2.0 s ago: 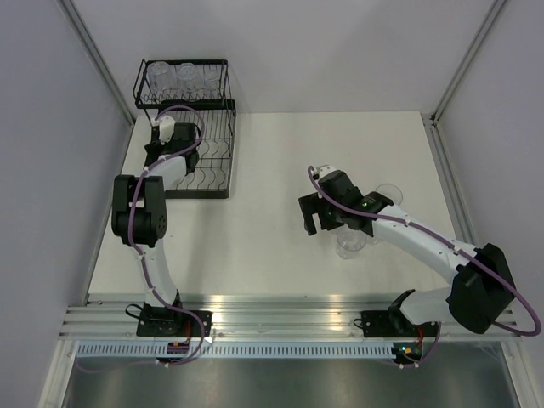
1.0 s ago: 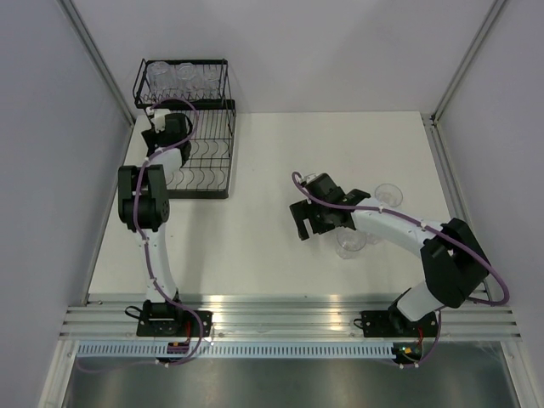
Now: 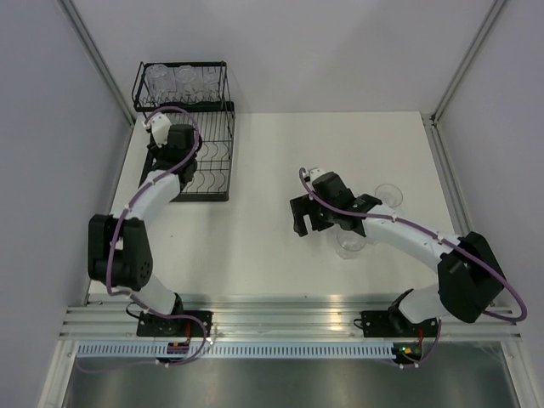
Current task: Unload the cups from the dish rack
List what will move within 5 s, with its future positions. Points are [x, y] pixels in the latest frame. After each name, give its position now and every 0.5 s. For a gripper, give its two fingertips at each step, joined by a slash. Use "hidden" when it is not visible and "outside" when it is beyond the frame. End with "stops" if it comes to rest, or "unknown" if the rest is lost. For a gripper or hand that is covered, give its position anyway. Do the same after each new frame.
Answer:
small clear cup: hidden [245, 207] [266, 216] [277, 227] [285, 229] [315, 239] [335, 246] stops
robot's left gripper: [166, 160]/[180, 151] [233, 203]/[242, 194] [261, 210]/[263, 201] [278, 226]/[282, 217] [281, 227]/[287, 211] [246, 209]/[264, 195] [226, 208]/[252, 197] [193, 165]/[219, 149] [180, 91]/[208, 80] [169, 90]/[197, 84] [173, 88]/[200, 83]
robot's right gripper: [295, 228]/[320, 218] [282, 236]/[298, 228] [274, 237]/[284, 229] [274, 235]/[279, 231] [282, 229]/[283, 228] [307, 227]/[309, 227] [327, 249]/[329, 249] [305, 253]/[327, 243] [294, 250]/[317, 238] [295, 252]/[318, 241] [296, 255]/[319, 243]

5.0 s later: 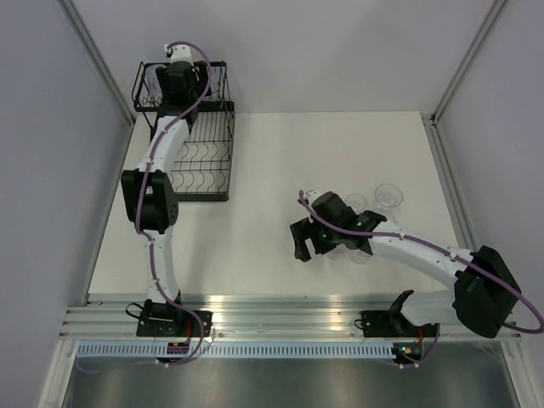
large clear cup: hidden hidden hidden hidden [231, 148] [262, 212] [275, 223] [285, 217] [302, 206] [319, 227] [320, 229]
robot's left gripper: [173, 87]/[200, 82] [174, 79]/[201, 77] [177, 77]/[197, 75] [154, 45]/[179, 41] [223, 150]/[238, 146] [265, 211]/[267, 203] [276, 219]/[277, 209] [271, 217]/[270, 203] [236, 200]/[252, 188] [221, 208]/[244, 198] [193, 170]/[223, 160]
robot's right gripper: [296, 255]/[319, 243] [294, 253]/[317, 241] [294, 253]/[317, 241] [290, 247]/[313, 235] [279, 230]/[293, 217] [272, 237]/[281, 225] [273, 234]/[274, 234] [282, 230]/[282, 230] [299, 214]/[299, 214] [311, 232]/[312, 232] [306, 234]/[316, 229]

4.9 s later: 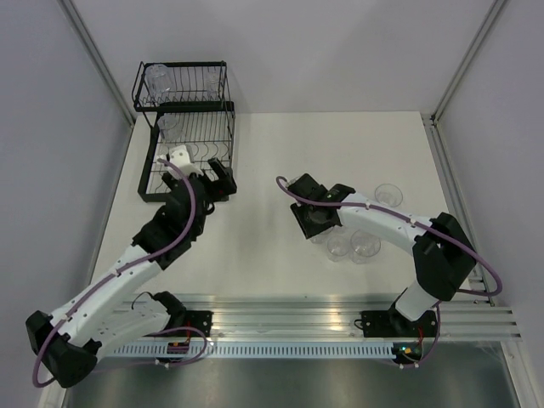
large clear cup: [158, 82] [158, 82] hidden hidden hidden hidden hidden hidden hidden hidden [254, 100]
robot's left gripper: [199, 176]/[229, 168] [175, 115]/[205, 102] [182, 71]/[210, 63] [155, 76]/[184, 66] [159, 87]/[186, 79] [151, 90]/[177, 81] [148, 82]/[172, 73] [151, 81]/[172, 74] [186, 74]/[208, 71] [185, 57]/[210, 55] [236, 88]/[265, 85]
robot's right gripper: [307, 234]/[316, 230] [288, 221]/[313, 207] [293, 236]/[316, 222] [294, 245]/[317, 231] [293, 246]/[315, 233] [293, 249]/[315, 236] [294, 252]/[316, 239] [294, 253]/[316, 240] [294, 251]/[317, 239] [294, 251]/[317, 238] [281, 243]/[297, 225]

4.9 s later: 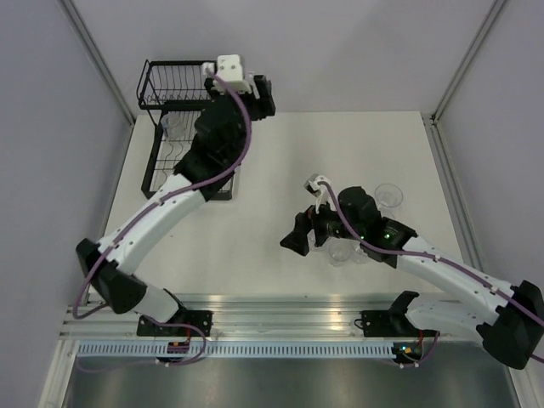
large clear cup: [252, 88] [268, 186] [271, 212] [274, 223] [278, 229] [281, 230] [282, 228] [298, 182] [320, 186] [326, 205] [328, 210]
robot's left gripper: [239, 82]/[269, 81] [257, 186]/[270, 180] [267, 211]/[268, 203] [271, 221]/[269, 212] [277, 230]/[275, 219] [281, 228]/[278, 216] [282, 233]/[279, 218] [252, 213]/[253, 208] [243, 227]/[258, 222] [237, 224]/[256, 220] [231, 202]/[256, 199]
robot's right gripper: [281, 242]/[298, 225] [291, 260]/[299, 240] [285, 249]/[296, 233] [279, 243]/[288, 229] [278, 241]/[283, 232] [281, 236]/[281, 236] [283, 236]/[283, 236] [294, 185]/[294, 185] [310, 192]/[310, 192] [316, 210]/[316, 210] [311, 214]/[323, 209]

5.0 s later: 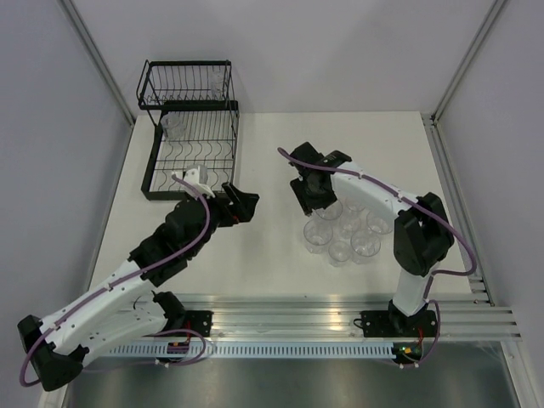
small clear cup: [218, 84] [218, 84] [216, 87] [215, 88] hidden hidden hidden hidden hidden [230, 100] [269, 187]
robot's left gripper: [231, 198]/[256, 194] [195, 119]/[224, 106] [192, 79]/[216, 66] [193, 85]/[216, 74] [195, 86]/[220, 83] [200, 79]/[225, 82] [216, 75]/[224, 77] [204, 74]/[217, 76] [189, 37]/[206, 39] [209, 89]/[224, 88] [260, 183]/[263, 181]
robot's right gripper: [309, 214]/[324, 207] [296, 192]/[323, 180] [304, 216]/[329, 205] [306, 219]/[331, 207] [305, 222]/[330, 211] [302, 226]/[327, 215] [299, 225]/[323, 215] [298, 226]/[323, 215] [302, 217]/[328, 207] [298, 202]/[320, 194] [294, 213]/[294, 213]

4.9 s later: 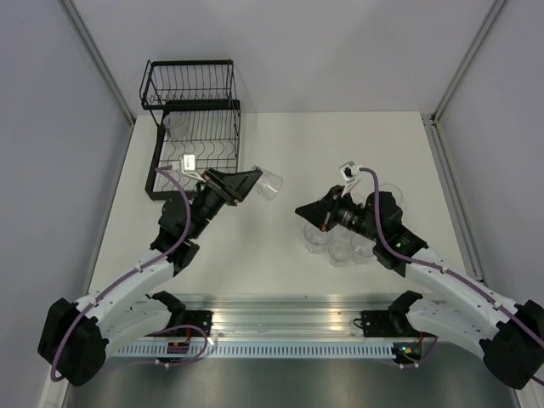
small clear cup: [268, 183] [275, 203] [285, 209] [285, 211] [282, 212] [275, 209] [282, 207] [286, 203] [287, 205] [293, 210] [293, 209]
robot's left gripper: [255, 171]/[260, 170] [267, 195]/[267, 191] [279, 202]/[277, 197] [278, 204]/[276, 199] [275, 206]/[274, 201] [267, 202]/[265, 198] [277, 200]/[275, 195] [279, 195]/[277, 189] [283, 206]/[282, 200] [286, 209]/[285, 203] [285, 213]/[283, 201]
robot's right gripper: [297, 209]/[297, 209] [287, 215]/[287, 215] [283, 214]/[283, 214] [280, 216]/[285, 208] [280, 218]/[287, 210] [287, 213]/[289, 212] [283, 216]/[286, 213] [285, 212]/[291, 208] [284, 216]/[292, 210] [288, 214]/[291, 213] [290, 213]/[290, 213]

